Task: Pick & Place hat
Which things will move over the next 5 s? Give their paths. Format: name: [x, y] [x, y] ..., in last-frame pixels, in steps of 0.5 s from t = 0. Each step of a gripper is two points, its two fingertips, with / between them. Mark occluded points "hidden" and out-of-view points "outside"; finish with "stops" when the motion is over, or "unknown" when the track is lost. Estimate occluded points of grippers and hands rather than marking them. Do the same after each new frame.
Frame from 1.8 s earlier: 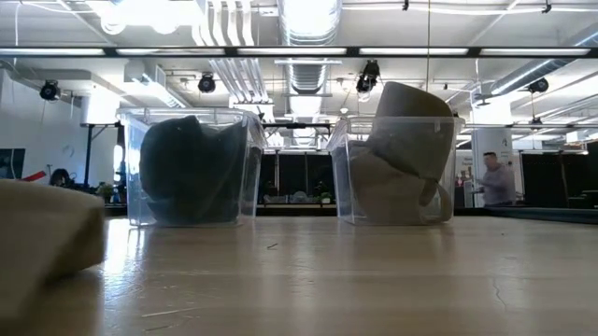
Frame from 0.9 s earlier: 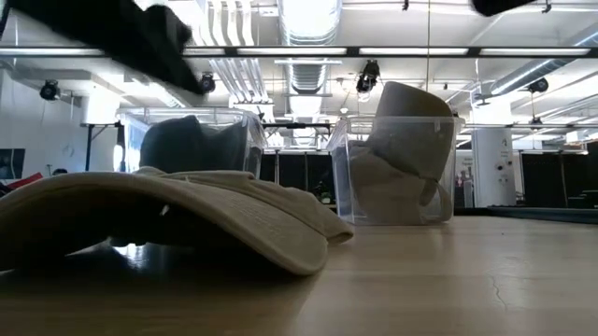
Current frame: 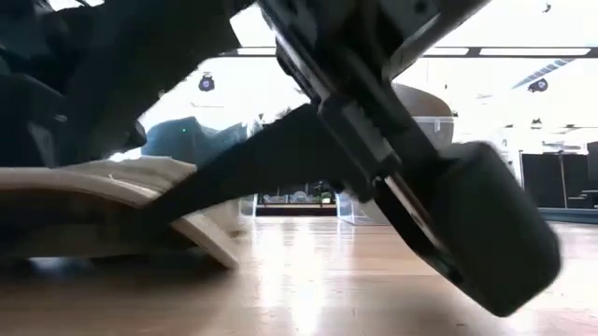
beige baseball cap: [84, 214] [61, 190] [136, 163] [293, 50] [385, 38] [411, 100] [406, 131] [408, 130] stops
robot's left gripper: [101, 239]/[63, 242] [64, 225]/outside [133, 87]/[83, 39] outside outside outside outside outside outside outside outside
robot's right gripper: [70, 158]/[115, 216] [105, 147]/[138, 190] [208, 42]/[209, 43] outside outside [387, 73]/[387, 73] [393, 123]/[393, 123] [374, 107]/[384, 111] [365, 59]/[379, 70] outside outside

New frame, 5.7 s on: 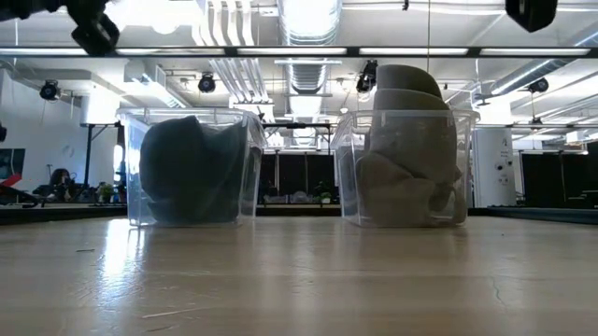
robot's left gripper: outside [133, 21]/outside [131, 39]/[121, 13] [131, 39]/[121, 12] [139, 98]/[147, 87] [139, 143]/[148, 137] [139, 145]/[148, 139] [139, 145]/[148, 140] [139, 145]/[148, 140] [138, 135]/[147, 126] [155, 114]/[158, 103]
robot's right gripper: outside outside/[390, 2] [442, 11]/[440, 33] [461, 45]/[453, 65] [456, 53]/[450, 71] [460, 3]/[452, 25] outside/[512, 15] [516, 29]/[491, 44] [515, 32]/[490, 47] stops

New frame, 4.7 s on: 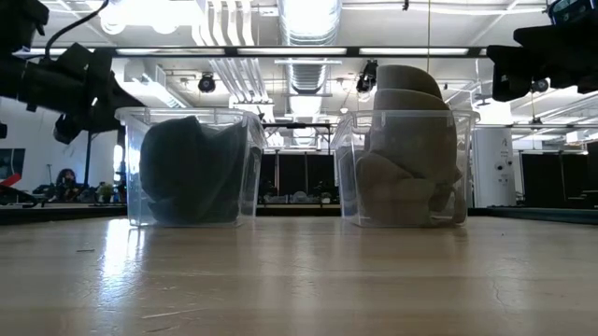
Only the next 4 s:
robot's left gripper: [140, 133]/[148, 124] [151, 105]/[139, 94] stops

